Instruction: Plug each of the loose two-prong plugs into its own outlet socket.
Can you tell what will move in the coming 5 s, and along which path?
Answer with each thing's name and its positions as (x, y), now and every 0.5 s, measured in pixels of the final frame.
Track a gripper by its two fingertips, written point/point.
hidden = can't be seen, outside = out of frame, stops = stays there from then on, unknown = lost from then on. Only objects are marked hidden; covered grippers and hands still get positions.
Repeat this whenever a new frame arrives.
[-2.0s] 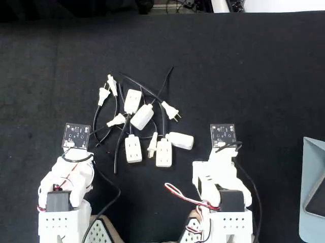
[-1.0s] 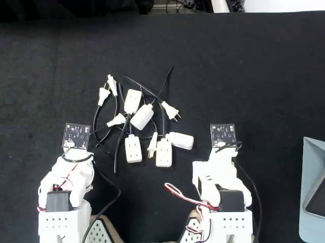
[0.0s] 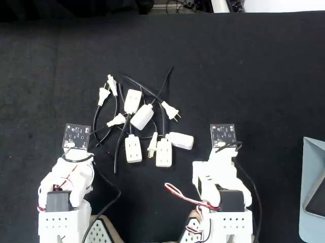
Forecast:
white outlet socket with black cord: (164, 153) (164, 153) (164, 153) (164, 153) (164, 153) (162, 153) (159, 152) (159, 153) (170, 155) (183, 157) (186, 158)
left gripper: (81, 152)/(86, 153) (77, 151)/(83, 152) (74, 151)/(79, 152) (71, 150)/(76, 151) stops
right gripper: (214, 151)/(219, 150) (200, 138)/(206, 136) (185, 126)/(192, 122) (172, 113)/(182, 108) (166, 109)/(180, 101) (168, 109)/(179, 102) (174, 102)/(181, 98) (176, 97)/(183, 94) (192, 100)/(199, 97) (211, 106)/(218, 102) (215, 135)/(222, 132)

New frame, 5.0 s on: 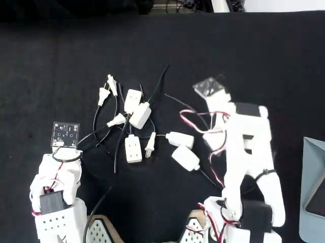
white two-prong plug with black cord: hidden (214, 155) (212, 152) (209, 155) (209, 154) hidden (200, 117) (208, 112) stops
left gripper: (71, 150)/(76, 151) (71, 150)/(76, 151) (71, 150)/(76, 151) (71, 150)/(76, 151) (71, 150)/(76, 151) (74, 148)/(79, 149) (94, 142)/(101, 144) (127, 145)/(140, 150) (127, 146)/(147, 149) (125, 145)/(149, 144) (121, 144)/(142, 145)
right gripper: (215, 135)/(222, 132) (210, 150)/(217, 147) (207, 150)/(215, 146) (205, 153)/(213, 149) (205, 145)/(213, 141) (206, 119)/(213, 116) (195, 118)/(204, 115) (203, 112)/(213, 112) stops

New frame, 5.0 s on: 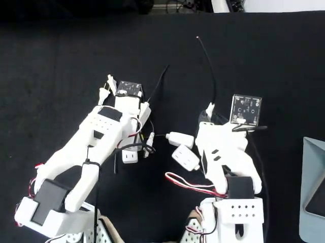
white two-prong plug with black cord: (210, 112) (210, 113) (209, 114) (186, 123) (162, 132) (145, 142) (129, 151) (128, 152) (121, 152) hidden hidden
white outlet socket with black cord: (129, 150) (132, 157) (122, 158) (122, 158) (122, 158) (122, 158) (122, 158) (122, 158) (122, 158) hidden hidden
left gripper: (121, 144)/(142, 145) (125, 149)/(143, 156) (115, 153)/(131, 163) (106, 141)/(120, 147) (98, 128)/(110, 130) (96, 125)/(118, 130) (96, 125)/(129, 134) (94, 128)/(129, 136) (34, 121)/(74, 118) stops
right gripper: (204, 111)/(214, 112) (204, 112)/(214, 113) (204, 113)/(214, 114) (180, 123)/(190, 121) (157, 134)/(166, 129) (140, 145)/(149, 137) (125, 156)/(134, 146) (124, 156)/(133, 147) (115, 156)/(124, 148) (113, 158)/(122, 151) (113, 162)/(122, 155)

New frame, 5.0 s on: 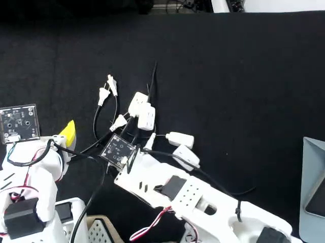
white two-prong plug with black cord: hidden hidden hidden (118, 162) (119, 157) (118, 145) (149, 112) (164, 92) (168, 82) hidden (171, 73)
white outlet socket with black cord: hidden hidden hidden hidden hidden (126, 141) (151, 105) (165, 87) (173, 82) hidden (179, 77)
white outlet socket with black cord: (138, 104) (138, 104) (138, 103) (138, 103) (138, 101) (133, 97) stops
left gripper: (33, 123)/(73, 120) (36, 124)/(75, 123) (36, 124)/(75, 123) (36, 125)/(76, 124) (37, 126)/(76, 125) (37, 126)/(76, 125) (44, 130)/(82, 130) (47, 131)/(85, 132) (47, 131)/(85, 132) (48, 132)/(85, 133) (49, 134)/(86, 135)
right gripper: (113, 162)/(122, 155) (114, 161)/(123, 154) (117, 159)/(126, 152) (117, 164)/(126, 156) (118, 161)/(126, 153) (117, 149)/(125, 142) (146, 116)/(154, 109) (160, 96)/(170, 90) (165, 85)/(177, 80) (164, 83)/(181, 77) (141, 128)/(158, 122)

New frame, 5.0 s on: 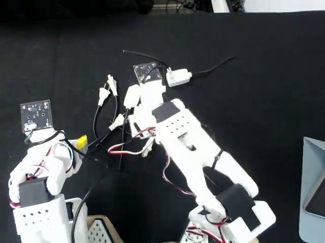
white two-prong plug with black cord: (149, 145) (148, 146) (148, 148) hidden (162, 165) (163, 165) (163, 166) (163, 166) hidden (139, 141) (132, 145)
left gripper: (49, 134)/(86, 135) (49, 134)/(86, 135) (49, 134)/(86, 135) (49, 134)/(86, 135) (49, 134)/(86, 135) (49, 134)/(86, 135) (51, 134)/(87, 135) (51, 134)/(87, 135) (58, 130)/(93, 130) (76, 118)/(107, 117) (96, 121)/(126, 125)
right gripper: (141, 128)/(158, 122) (142, 143)/(157, 138) (143, 144)/(153, 141) (149, 142)/(158, 138) (155, 160)/(163, 155) (157, 163)/(165, 158) (157, 164)/(166, 159) (162, 153)/(171, 148) (161, 138)/(169, 133) (136, 141)/(146, 135) (126, 147)/(137, 139)

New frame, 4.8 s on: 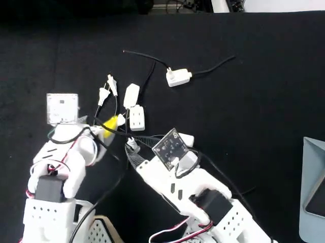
white two-prong plug with black cord: (133, 145) (131, 146) (154, 131) (166, 119) (176, 109) (176, 109) (176, 109) (176, 109) (161, 130) (138, 144) (119, 153)
white outlet socket with black cord: (131, 96) (131, 96) (131, 96) hidden hidden hidden hidden (137, 130) stops
white outlet socket with black cord: (137, 118) (137, 118) (137, 118) (137, 118) (137, 118) (137, 120) (134, 125) hidden (123, 154) stops
left gripper: (87, 116)/(117, 115) (110, 128)/(140, 139) (94, 121)/(126, 128) (110, 117)/(138, 124) (123, 113)/(148, 119) (128, 109)/(148, 113) (131, 112)/(145, 118) (125, 137)/(135, 145) (106, 143)/(114, 149) (88, 139)/(95, 142) (75, 136)/(81, 136)
right gripper: (126, 145)/(137, 138) (127, 149)/(137, 141) (146, 131)/(157, 127) (159, 119)/(170, 115) (170, 109)/(179, 105) (170, 109)/(179, 105) (170, 109)/(179, 105) (170, 109)/(179, 105) (154, 130)/(164, 125) (132, 146)/(142, 139) (115, 156)/(124, 149)

